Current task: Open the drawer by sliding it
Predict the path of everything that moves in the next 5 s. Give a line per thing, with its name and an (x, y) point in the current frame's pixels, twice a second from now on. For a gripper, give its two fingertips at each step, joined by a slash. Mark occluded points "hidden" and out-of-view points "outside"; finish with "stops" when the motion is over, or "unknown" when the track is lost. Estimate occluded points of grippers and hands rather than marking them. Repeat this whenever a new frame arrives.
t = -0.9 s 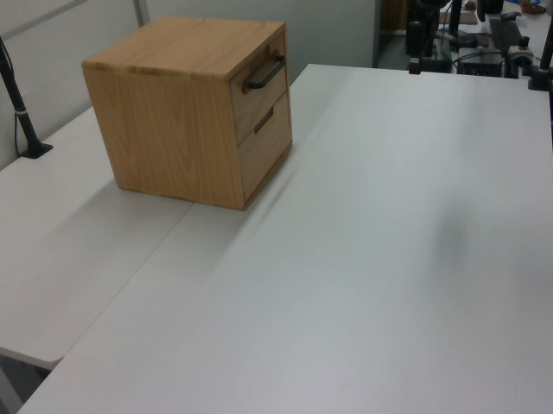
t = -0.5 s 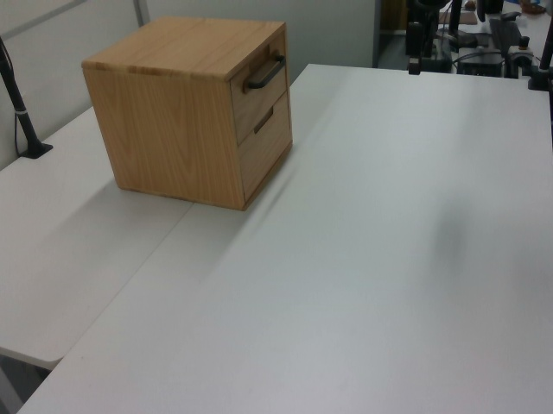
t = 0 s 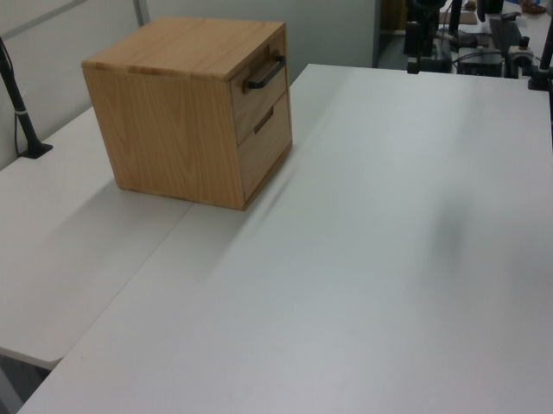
gripper: (425, 57)/(413, 73) (422, 63)/(394, 76) (384, 67)/(345, 64) (336, 71)/(303, 50) (298, 73)/(275, 45) (287, 79)/(273, 61) (279, 82)/(266, 65) (275, 78)/(269, 70) stops

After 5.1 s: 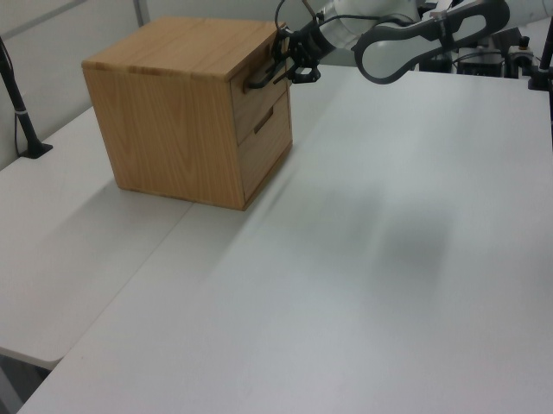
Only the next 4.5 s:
wooden drawer with black handle: (218, 81) (218, 81) (224, 82) (255, 86) (287, 91) (296, 92) stops
gripper: (274, 81)/(268, 72) (272, 78)/(268, 72) (276, 78)/(272, 73) (316, 82)/(311, 76) (351, 85)/(346, 80) (361, 86)/(356, 81) (379, 65)/(359, 45) (409, 42)/(372, 21) (446, 41)/(408, 43) (457, 49)/(440, 63)

